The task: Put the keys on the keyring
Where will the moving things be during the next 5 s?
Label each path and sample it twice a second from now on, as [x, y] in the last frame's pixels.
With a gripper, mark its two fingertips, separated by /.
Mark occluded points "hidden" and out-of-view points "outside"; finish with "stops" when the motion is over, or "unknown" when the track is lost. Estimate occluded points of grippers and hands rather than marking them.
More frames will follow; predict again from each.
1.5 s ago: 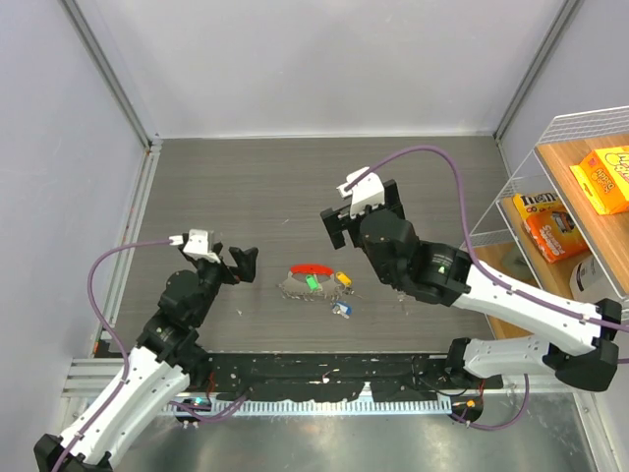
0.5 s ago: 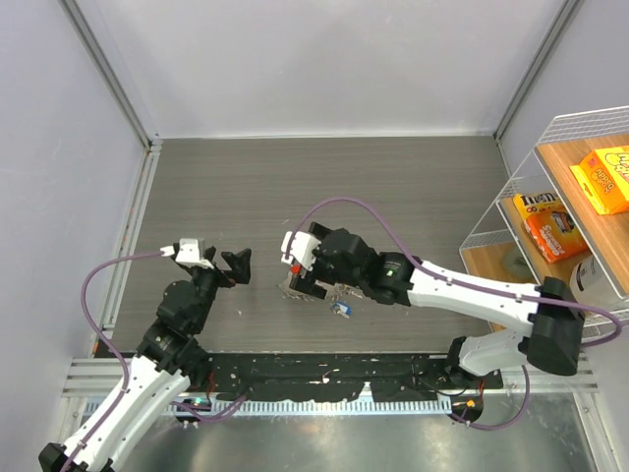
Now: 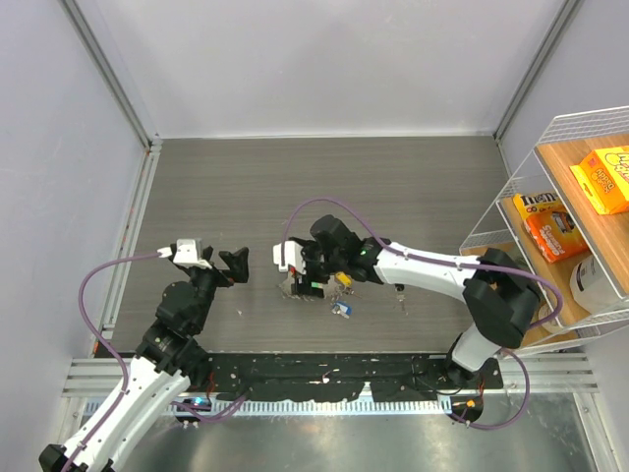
red-handled keyring with coloured tags: [314, 285] [314, 285] [314, 285] [314, 285] [314, 285] [315, 285] [315, 287] [313, 291] [295, 303] [316, 314] [342, 323]
robot's left gripper: [212, 247]/[245, 247] [212, 248]/[245, 247] [212, 248]/[245, 247] [212, 249]/[245, 248] [213, 249]/[246, 248] [213, 249]/[246, 248] [213, 249]/[246, 248] [213, 250]/[246, 249] [230, 246]/[261, 251] [281, 244]/[302, 261] [337, 255]/[353, 274]
robot's right gripper: [297, 292]/[295, 262] [284, 294]/[280, 267] [276, 287]/[273, 264] [281, 287]/[279, 267] [281, 287]/[279, 270] [283, 289]/[281, 278] [281, 287]/[281, 287] [285, 290]/[285, 290] [300, 293]/[300, 292] [334, 315]/[334, 314] [359, 327]/[359, 327]

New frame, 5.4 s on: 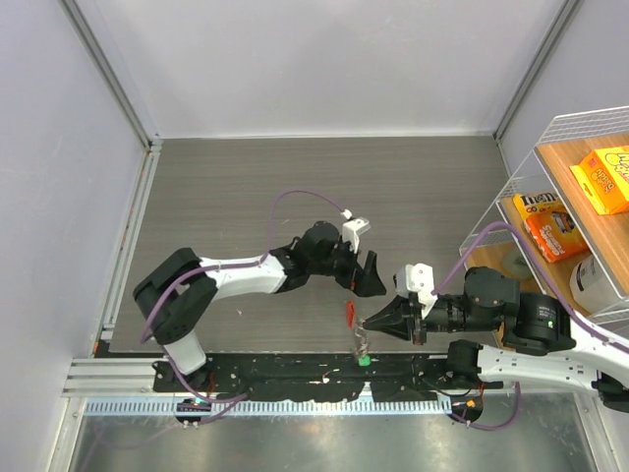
red-handled keyring with coloured tags: [358, 332] [358, 335] [359, 338] [366, 334] [369, 335] [371, 337] [374, 336] [379, 336] [376, 342] [361, 353] [341, 359]
key with black tag: hidden hidden [400, 293] [400, 293] [400, 293] [401, 293] [398, 292] [380, 286] [359, 288] [339, 310] [331, 324]
robot's left gripper: [366, 275]/[385, 289] [377, 283]/[400, 292] [382, 286]/[404, 291] [391, 288]/[408, 292] [396, 289]/[409, 292] [398, 289]/[404, 291] [400, 290]/[400, 290] [381, 279]/[381, 279] [356, 277]/[356, 277] [337, 307]/[337, 307] [329, 317]/[329, 317]
robot's right gripper: [362, 324]/[362, 324] [368, 324]/[369, 324] [370, 327]/[370, 327] [372, 327]/[372, 327] [374, 327]/[374, 327] [376, 327]/[376, 327] [377, 327]/[377, 327] [382, 329]/[382, 329] [383, 329]/[383, 328] [367, 342]/[367, 342] [346, 353]/[346, 353]

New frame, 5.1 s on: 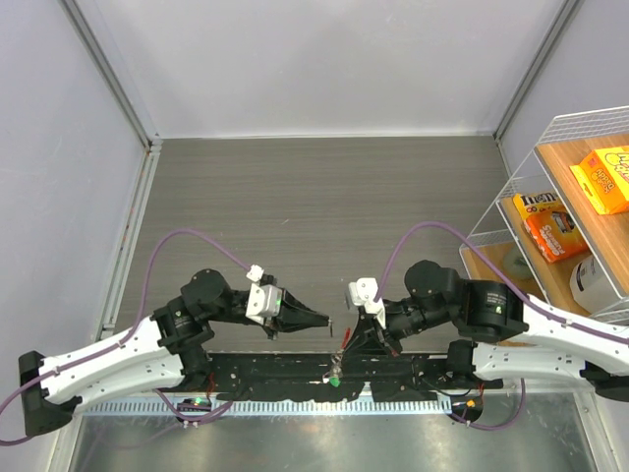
red-handled keyring with coloured tags: [338, 360] [327, 363] [328, 361] [324, 366] [325, 361] [330, 350] [336, 342] [336, 334] [332, 324] [330, 312] [316, 312]
key with black tag: [330, 325] [323, 341] [319, 345] [318, 349] [319, 351] [321, 348] [321, 343] [321, 332] [321, 319] [321, 306] [314, 299]
robot's left gripper: [328, 321]/[328, 321] [322, 339]/[322, 339] [319, 344]/[319, 344] [318, 348]/[318, 348] [318, 351]/[318, 351] [319, 349]/[319, 349] [324, 336]/[322, 345] [321, 314]/[319, 340] [316, 300]/[315, 330] [322, 291]/[324, 318] [324, 280]/[328, 306]
robot's right gripper: [344, 354]/[344, 354] [333, 351]/[333, 351] [331, 353]/[331, 353] [328, 355]/[328, 354] [327, 350]/[327, 350] [332, 341]/[332, 341] [330, 338]/[329, 337] [326, 330]/[326, 330] [331, 316]/[331, 316] [329, 296]/[329, 296] [322, 291]/[322, 291]

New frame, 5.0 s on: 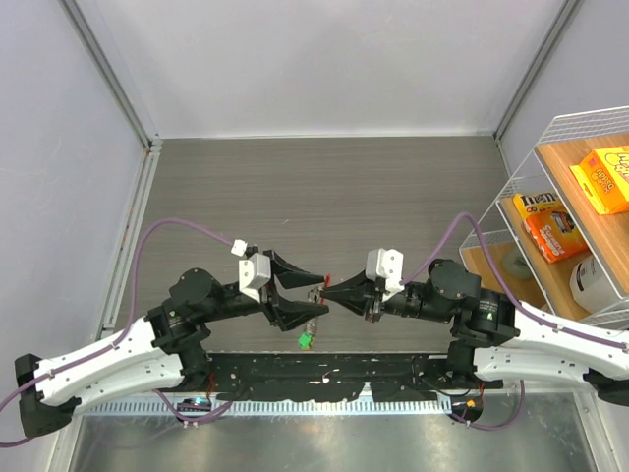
red-handled keyring with coloured tags: [316, 312] [325, 290] [329, 295] [330, 300] [327, 307] [324, 314] [324, 331] [323, 344] stops
robot's left gripper: [324, 280]/[329, 306] [324, 281]/[328, 298] [325, 285]/[326, 288] [325, 283]/[325, 286] [320, 281]/[321, 283] [321, 308]/[321, 312] [322, 347]/[321, 350] [319, 347]/[318, 350] stops
robot's right gripper: [321, 291]/[321, 291] [322, 282]/[322, 282] [322, 281]/[322, 281] [324, 283]/[324, 282] [341, 299]/[344, 287] [349, 308]/[352, 287] [343, 337]/[342, 319] [332, 344]/[333, 331] [328, 346]/[330, 335] [325, 346]/[326, 338] [324, 345]/[324, 338]

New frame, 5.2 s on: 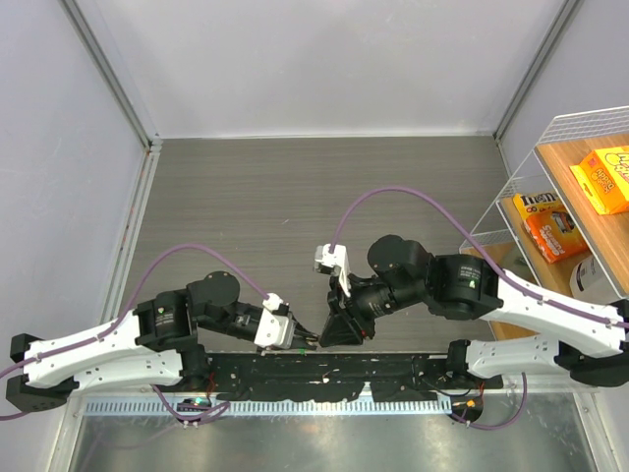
red-handled keyring with coloured tags: [323, 344] [323, 337] [327, 321] [330, 307] [334, 295] [339, 284] [344, 277] [348, 278] [346, 284] [337, 299] [328, 313]
robot's left gripper: [318, 343]/[317, 346] [318, 338]/[317, 341] [325, 321]/[325, 324] [329, 307]/[330, 311] [336, 292]/[336, 295] [336, 281]/[337, 284] [338, 277]/[339, 280] [340, 276]/[341, 279] [340, 296]/[341, 299] [334, 306]/[334, 309] [326, 315]/[326, 318]
robot's right gripper: [322, 344]/[323, 338] [323, 334]/[323, 333] [330, 312]/[331, 312] [332, 296]/[332, 296] [333, 278]/[333, 277] [329, 266]/[329, 266] [330, 262]/[330, 262] [325, 259]/[325, 259] [332, 263]/[342, 247] [380, 250]/[390, 226] [342, 309]/[348, 287]

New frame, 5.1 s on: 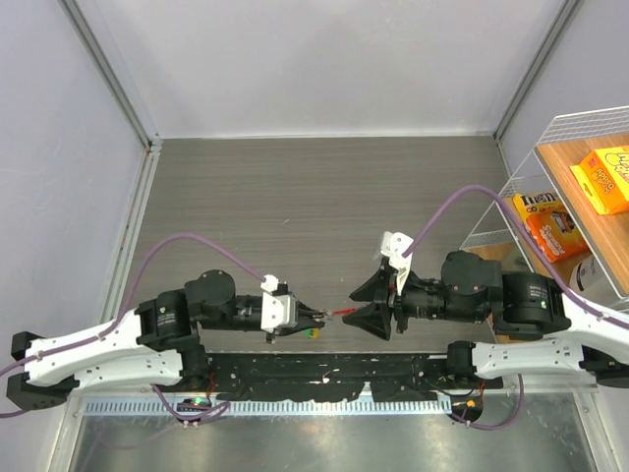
red-handled keyring with coloured tags: [325, 318] [325, 330] [325, 331] [326, 330] [327, 321] [330, 313] [329, 306] [333, 301] [338, 306] [333, 306] [327, 307]
robot's left gripper: [325, 319]/[325, 322] [325, 332]/[325, 335] [324, 333]/[323, 336] [324, 332]/[323, 335] [323, 321]/[323, 324] [326, 306]/[327, 312] [329, 299]/[332, 317] [313, 289]/[319, 314] [304, 283]/[310, 310] [310, 283]/[316, 310] [327, 291]/[331, 319]
robot's right gripper: [344, 318]/[350, 297] [333, 324]/[339, 307] [329, 327]/[334, 316] [330, 324]/[331, 323] [331, 314]/[331, 314] [329, 295]/[330, 295] [326, 281]/[326, 281] [335, 280]/[335, 280] [342, 285]/[342, 285] [324, 301]/[324, 301] [331, 297]/[331, 297]

